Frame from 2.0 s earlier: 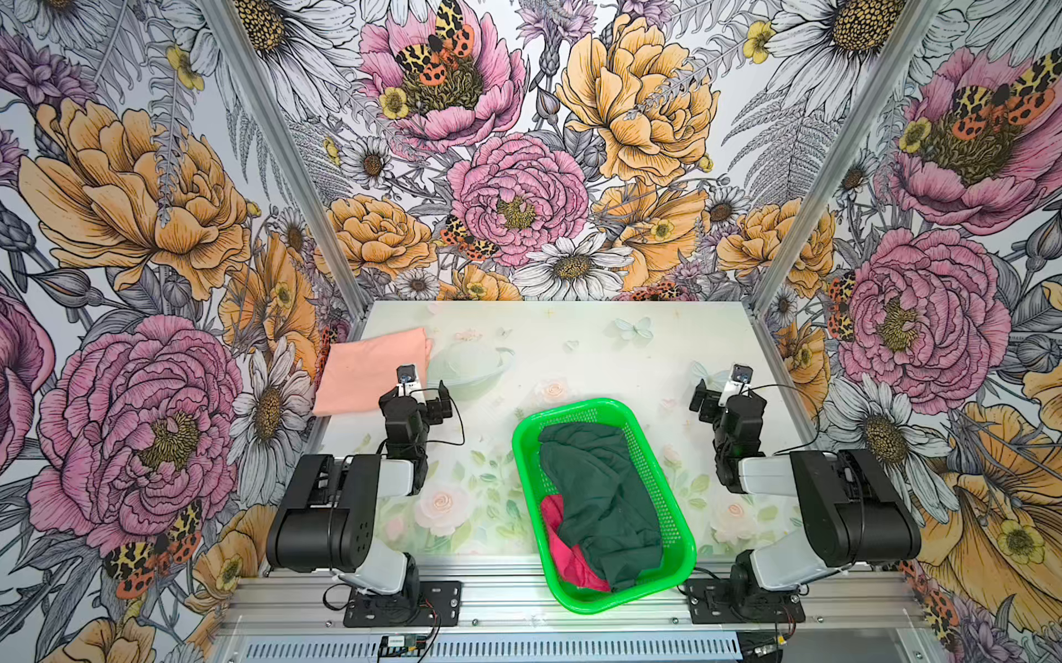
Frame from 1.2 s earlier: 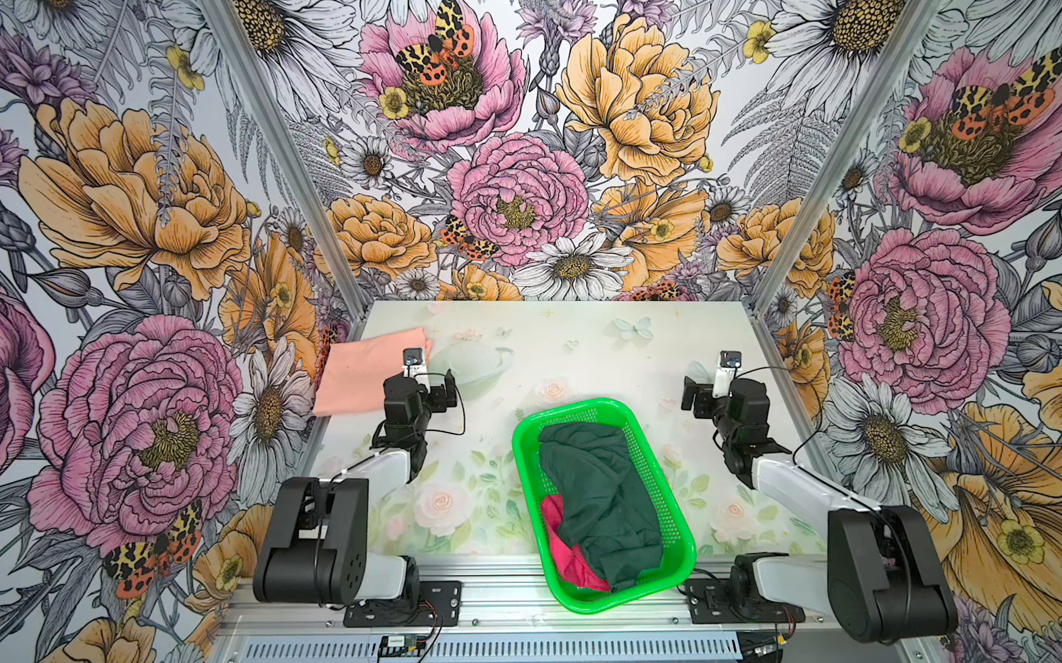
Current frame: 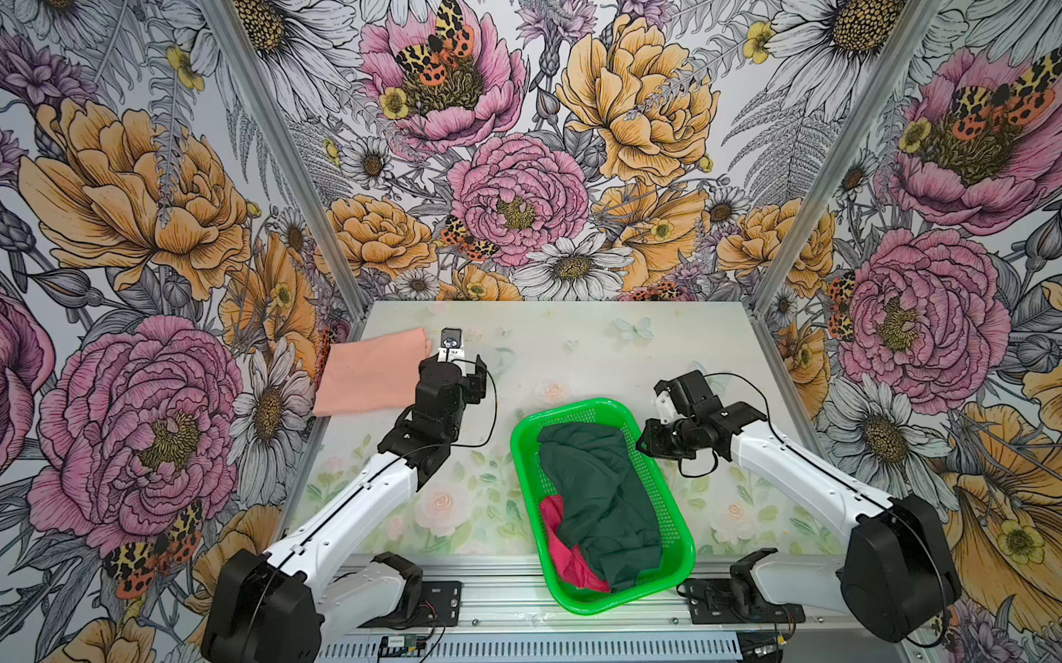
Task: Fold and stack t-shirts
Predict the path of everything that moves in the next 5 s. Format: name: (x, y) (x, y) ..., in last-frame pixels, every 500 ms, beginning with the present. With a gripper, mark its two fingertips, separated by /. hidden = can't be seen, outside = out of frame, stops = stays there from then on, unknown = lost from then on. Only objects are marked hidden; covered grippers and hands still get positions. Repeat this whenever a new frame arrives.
green plastic basket: (601, 506) (616, 419) (627, 411) (656, 423) (756, 471) (768, 473) (787, 476) (806, 478) stops
dark green t-shirt: (602, 502) (616, 423) (629, 414) (655, 427) (758, 474) (769, 478) (786, 484) (803, 489) (808, 491) (801, 484) (801, 483)
red t-shirt: (584, 539) (589, 444) (601, 433) (625, 438) (728, 466) (740, 471) (761, 483) (783, 496) stops
robot's left gripper: (442, 355)/(478, 358) (447, 360)/(480, 363) (509, 352)/(513, 352) (598, 378)/(598, 378) (705, 428)/(705, 428) (646, 431)/(646, 431) (691, 465)/(691, 465) (745, 485)/(745, 485) (709, 485)/(736, 494) (584, 379)/(617, 406) (545, 364)/(578, 389)
robot's right gripper: (638, 446)/(645, 447) (676, 391)/(679, 392) (675, 359)/(697, 363) (696, 318)/(729, 325) (679, 328)/(716, 337) (662, 332)/(704, 342) (679, 335)/(727, 348) (696, 359)/(747, 372) (689, 370)/(739, 383) (771, 429)/(821, 459) (775, 469)/(818, 504)

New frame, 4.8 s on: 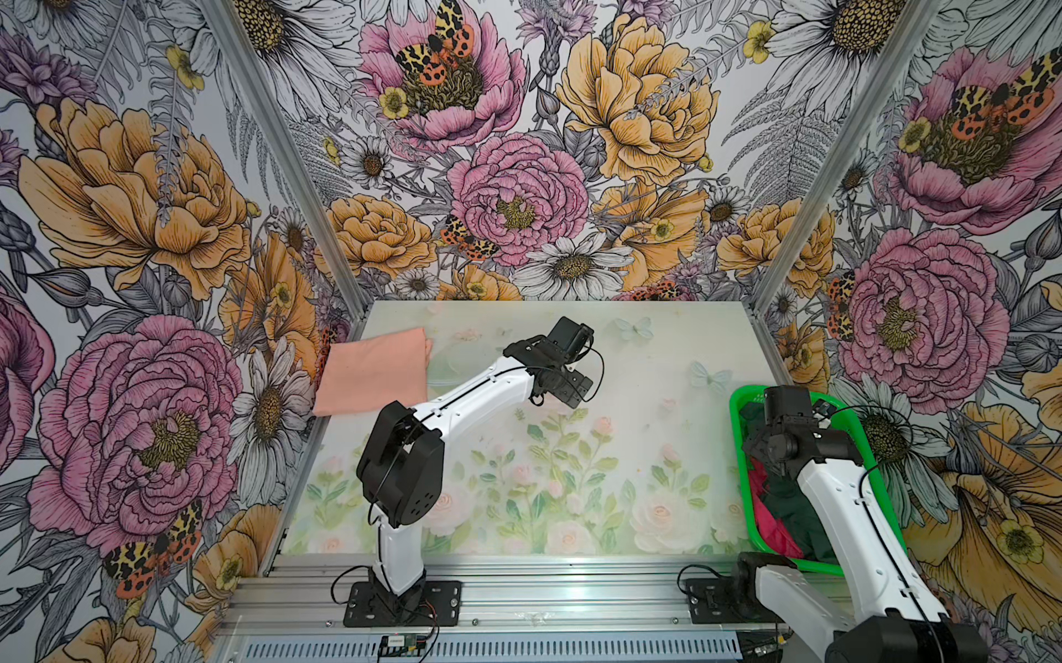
dark green t-shirt: (801, 484) (800, 482) (772, 411) (743, 340) (665, 389) (604, 409) (571, 414) stops
robot's left gripper: (545, 365)/(579, 389) (545, 364)/(578, 388) (551, 366)/(581, 387) (537, 375)/(537, 375) (518, 347)/(519, 347) (525, 360)/(525, 360) (527, 372)/(527, 372) (521, 374)/(522, 374) stops
robot's right gripper: (766, 448)/(814, 479) (786, 480)/(817, 508) (804, 424)/(807, 426) (751, 301)/(755, 301) (677, 357)/(680, 356) (560, 348)/(562, 347) (543, 345)/(574, 333) (580, 456)/(594, 448) (551, 465)/(564, 456) (561, 459)/(569, 453) (586, 419)/(587, 419)

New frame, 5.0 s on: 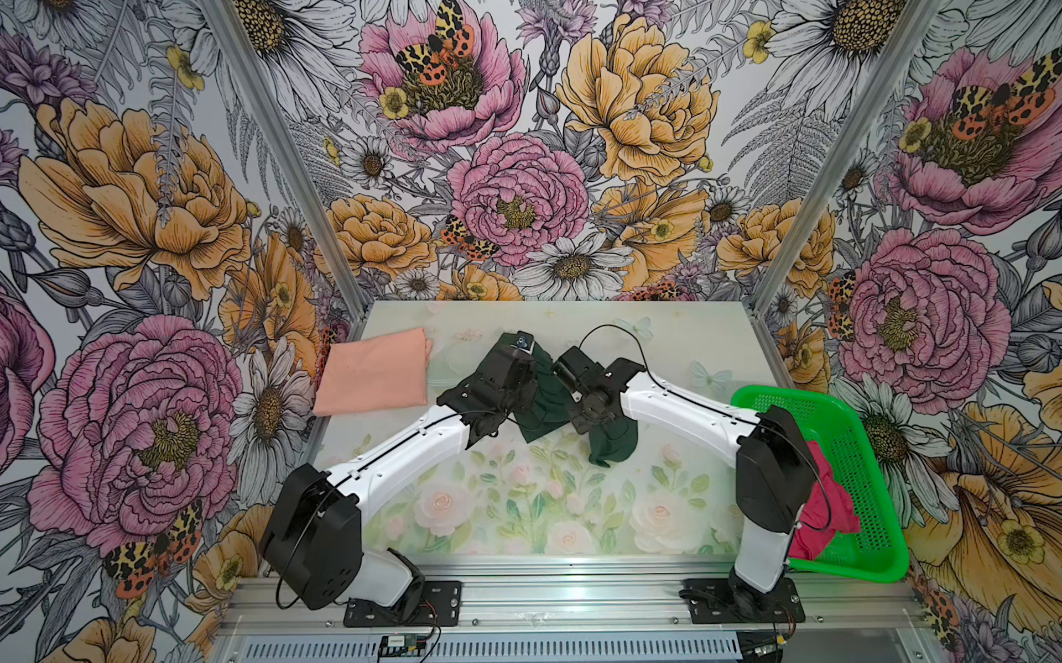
dark green t-shirt: (568, 406) (580, 415) (589, 412) (592, 401) stops
robot's left gripper: (519, 381)/(519, 381) (538, 358)/(538, 358) (569, 382)/(569, 382) (549, 451)/(549, 451) (555, 483)/(555, 483) (555, 477)/(555, 477) (537, 485)/(570, 513) (548, 489)/(577, 516) (567, 490)/(574, 497) (567, 490)/(568, 491) (566, 488)/(567, 489)
robot's right gripper: (590, 410)/(591, 410) (627, 385)/(628, 384) (663, 360)/(664, 360) (649, 382)/(682, 375) (656, 391)/(691, 385) (661, 389)/(697, 384) (654, 389)/(695, 389) (666, 378)/(707, 380) (674, 362)/(698, 365) (670, 370)/(682, 372) (674, 371)/(674, 371)

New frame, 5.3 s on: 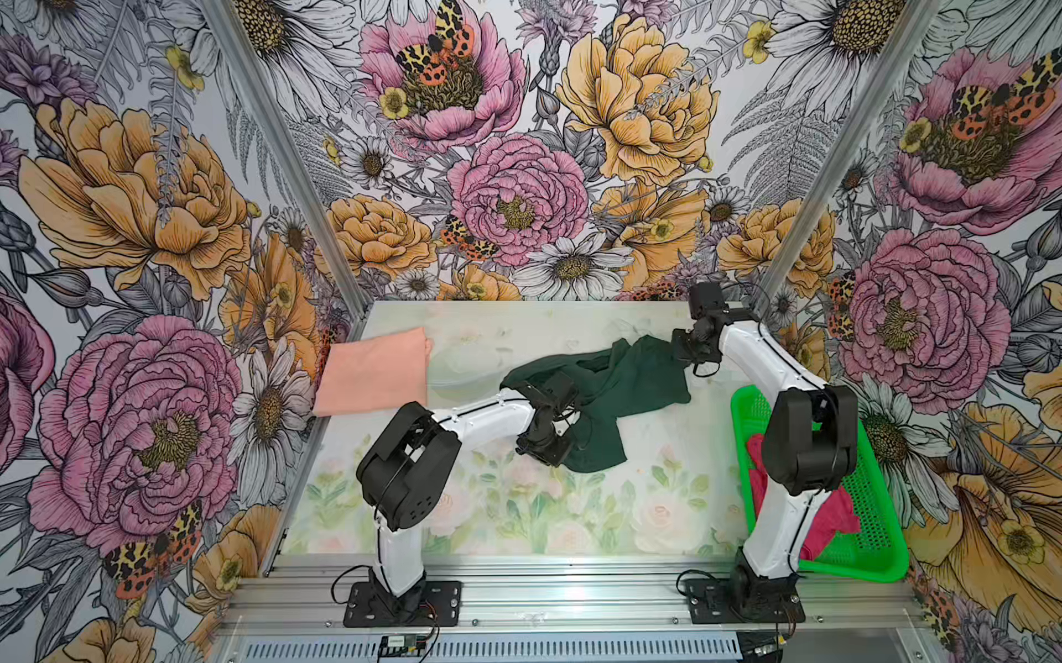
dark green t-shirt: (596, 394) (594, 356) (578, 335) (573, 299) (573, 251) (544, 182) (565, 317) (560, 366) (559, 368) (566, 327) (570, 242)
robot's left gripper: (554, 458)/(555, 459) (516, 297)/(518, 298) (367, 221)/(370, 222) (320, 118)/(323, 118) (416, 175)/(417, 175) (392, 137)/(394, 137) (499, 352)/(500, 352) (465, 376)/(467, 376) (436, 415)/(438, 415) (410, 256)/(412, 255) (362, 111)/(363, 111)
robot's right gripper: (685, 352)/(685, 353) (702, 297)/(703, 297) (800, 244)/(802, 243) (727, 183)/(728, 183) (706, 151)/(707, 151) (733, 193)/(733, 194) (668, 352)/(669, 352) (673, 387)/(673, 387) (668, 459)/(668, 459) (702, 199)/(703, 199) (767, 105)/(768, 105)

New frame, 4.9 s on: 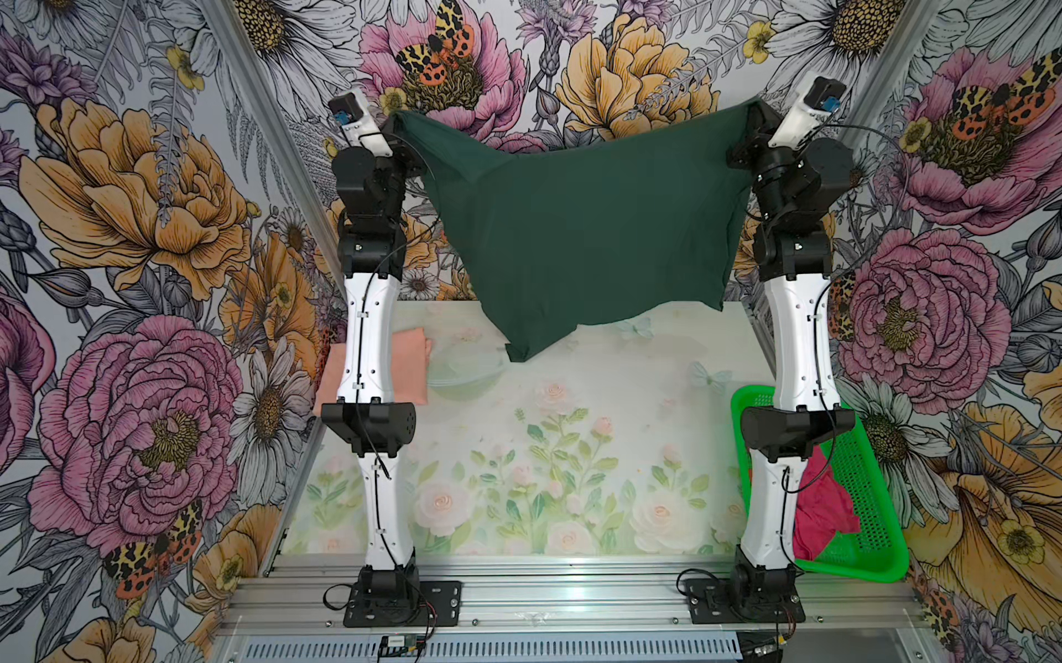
dark green t-shirt: (576, 224) (544, 315) (572, 367) (568, 401) (566, 410) stops
robot's left gripper: (389, 116)/(390, 115) (480, 274)/(481, 274) (466, 380)/(467, 380) (462, 456)/(463, 456) (481, 446)/(487, 447) (493, 426)/(493, 426) (489, 419)/(489, 419) (480, 410)/(480, 410) (472, 381)/(472, 381) (476, 410)/(477, 410) (443, 416)/(443, 416)
robot's right gripper: (760, 101)/(760, 101) (654, 303)/(654, 303) (683, 414)/(684, 414) (684, 476)/(698, 477) (672, 439)/(716, 445) (663, 407)/(700, 413) (659, 342)/(679, 347) (652, 347)/(658, 350) (646, 332)/(672, 341) (644, 339)/(669, 347) (656, 323)/(682, 330)

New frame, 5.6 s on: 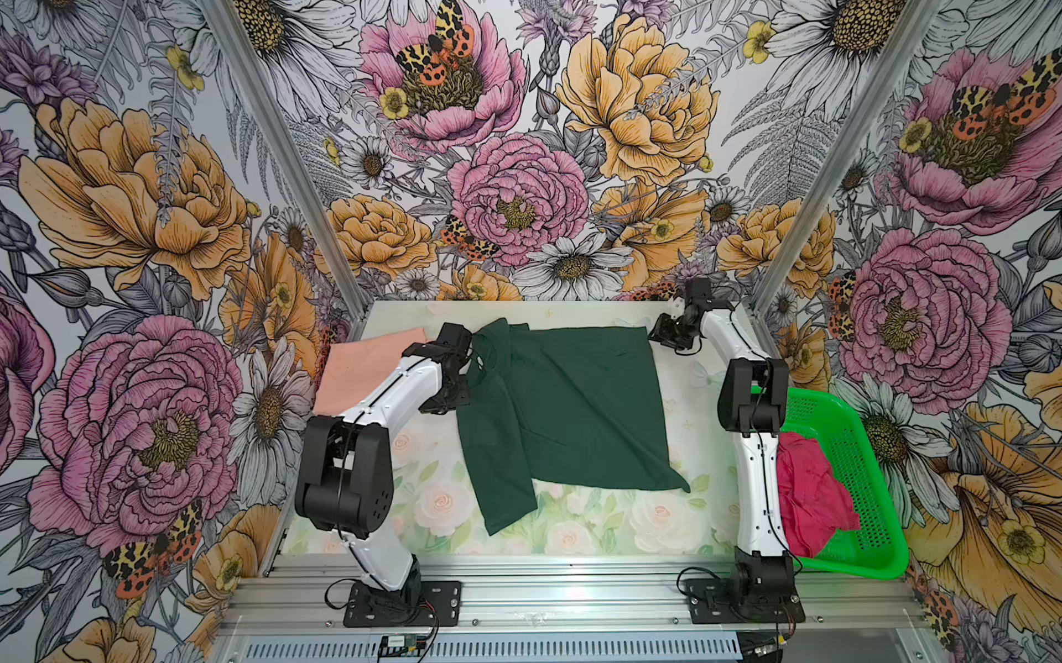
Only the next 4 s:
dark green t-shirt: (563, 414) (563, 414) (569, 412) (582, 406) (589, 399) (577, 402) stops
robot's left gripper: (445, 405)/(445, 405) (464, 415)/(464, 415) (462, 415)/(462, 415) (477, 418)/(477, 418) (479, 417)/(479, 417) (432, 430)/(432, 430) (429, 389)/(433, 389) (495, 351)/(495, 351) (495, 323)/(496, 322)
robot's right gripper: (650, 336)/(661, 341) (640, 331)/(649, 334) (646, 333)/(646, 333) (680, 297)/(680, 297) (688, 293)/(688, 293) (689, 299)/(689, 299) (667, 304)/(697, 308) (621, 323)/(647, 323) (597, 357)/(619, 355)

